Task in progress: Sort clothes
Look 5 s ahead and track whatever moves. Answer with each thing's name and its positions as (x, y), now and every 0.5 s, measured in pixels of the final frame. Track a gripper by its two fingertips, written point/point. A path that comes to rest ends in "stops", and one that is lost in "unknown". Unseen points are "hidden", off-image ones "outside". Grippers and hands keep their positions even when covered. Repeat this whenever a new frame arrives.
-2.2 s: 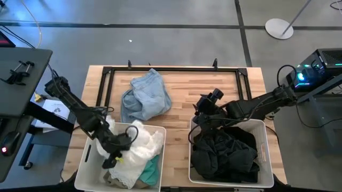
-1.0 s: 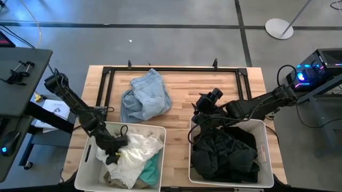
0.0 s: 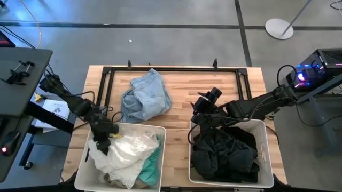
white garment: (123, 155) (122, 155) (129, 150) (128, 151) stops
robot's left gripper: (106, 152)/(107, 155) (96, 154)/(98, 155) (126, 140)/(127, 142) (114, 143)/(118, 146) (114, 123)/(117, 127) (133, 135)/(133, 141) (132, 151)/(131, 153) (142, 127)/(142, 129) (135, 75)/(136, 78) (150, 80)/(153, 87) (152, 82)/(155, 89)
robot's right gripper: (191, 102)/(197, 94) (191, 103)/(197, 94) (191, 103)/(197, 94) (190, 102)/(197, 93) (190, 100)/(196, 91) (190, 100)/(196, 91) (189, 100)/(196, 92) (188, 103)/(194, 94) (188, 106)/(194, 97) (188, 109)/(194, 99) (190, 113)/(195, 104)

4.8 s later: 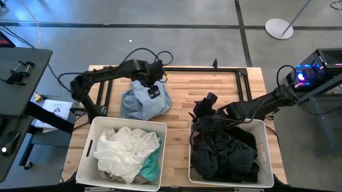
light blue denim garment: (145, 98) (145, 98) (145, 98) (146, 98) (147, 98) (147, 93) (148, 82) (147, 99) (146, 104) (143, 104) (140, 103)
robot's left gripper: (151, 82)/(155, 89) (151, 80)/(155, 87) (146, 82)/(150, 89) (143, 92)/(146, 98) (147, 99)/(147, 101) (156, 91)/(156, 91) (149, 68)/(149, 68) (141, 82)/(141, 82) (137, 93)/(138, 95) (134, 95)/(137, 103) (126, 98)/(123, 109)

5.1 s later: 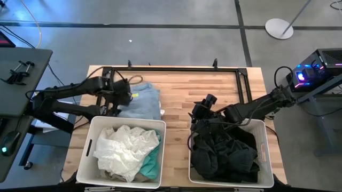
light blue denim garment: (139, 103) (143, 103) (147, 103) (153, 101) (158, 99) (162, 98) (157, 81) (121, 71) (102, 98) (130, 156) (129, 155)
white sock: (152, 108) (154, 108) (157, 108) (161, 103) (164, 99) hidden (163, 98) stops
robot's left gripper: (126, 101)/(122, 111) (137, 107)/(132, 117) (139, 108)/(135, 118) (144, 106)/(145, 114) (148, 107)/(149, 112) (153, 103)/(153, 104) (147, 72)/(147, 73) (89, 42)/(89, 44) (106, 90)/(104, 92) (133, 157)/(132, 158) (140, 160)/(139, 164)

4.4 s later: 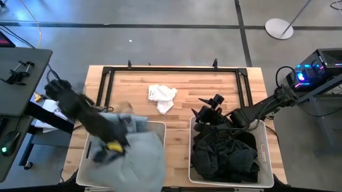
robot's left gripper: (130, 150)/(129, 152) (139, 162)/(138, 165) (132, 148)/(126, 153) (101, 130)/(103, 135) (116, 127)/(117, 131) (142, 132)/(142, 137) (144, 130)/(144, 132) (123, 129)/(123, 134) (117, 124)/(124, 130) (136, 121)/(137, 122) (132, 123)/(133, 123)
robot's right gripper: (192, 109)/(198, 99) (193, 112)/(198, 102) (193, 112)/(198, 102) (191, 107)/(197, 98) (185, 109)/(190, 100) (179, 107)/(185, 97) (179, 108)/(184, 99) (179, 108)/(184, 99) (180, 107)/(184, 97) (179, 107)/(184, 98) (164, 123)/(166, 112)

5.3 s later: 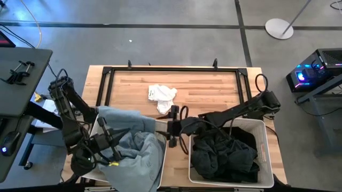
white garment: (129, 150) (129, 149) (128, 149) (127, 149) (127, 148) (133, 143) (138, 137) (140, 133) stops
light blue denim garment: (131, 149) (131, 149) (130, 150) (129, 152) (129, 152) (135, 147) (142, 143) (145, 138) stops
white plastic basket: (125, 151) (125, 150) (123, 151) (122, 151) (123, 150) (129, 145) (135, 140) (138, 135) stops
robot's left gripper: (130, 129)/(130, 129) (134, 123)/(134, 123) (130, 116)/(132, 118) (125, 116)/(126, 123) (120, 112)/(120, 119) (119, 117)/(119, 118) (126, 107)/(126, 108) (129, 95)/(132, 104) (120, 101)/(122, 108) (122, 102)/(123, 104) (134, 106)/(134, 106)
robot's right gripper: (156, 130)/(157, 119) (155, 127)/(155, 116) (162, 111)/(163, 102) (167, 112)/(170, 102) (178, 118)/(180, 107) (176, 120)/(177, 110) stops

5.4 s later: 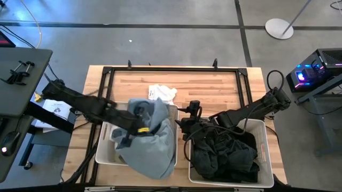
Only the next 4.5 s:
white garment: (141, 133) (141, 133) (141, 133) (141, 133) (135, 125) (136, 125) (136, 125) (136, 125) (142, 126) (148, 128)
light blue denim garment: (146, 139) (146, 138) (146, 138) (146, 138) (140, 125) (141, 125) (142, 125) (142, 125) (147, 126) (152, 129)
white plastic basket: (138, 134) (138, 134) (138, 134) (138, 134) (133, 125) (134, 125) (135, 126) (135, 126) (140, 126) (145, 129)
robot's left gripper: (148, 132)/(148, 132) (143, 138)/(143, 138) (142, 128)/(141, 131) (146, 138)/(146, 139) (146, 134)/(146, 134) (154, 136)/(154, 136) (124, 123)/(124, 123) (116, 103)/(121, 107) (128, 103)/(133, 108) (135, 107)/(137, 110)

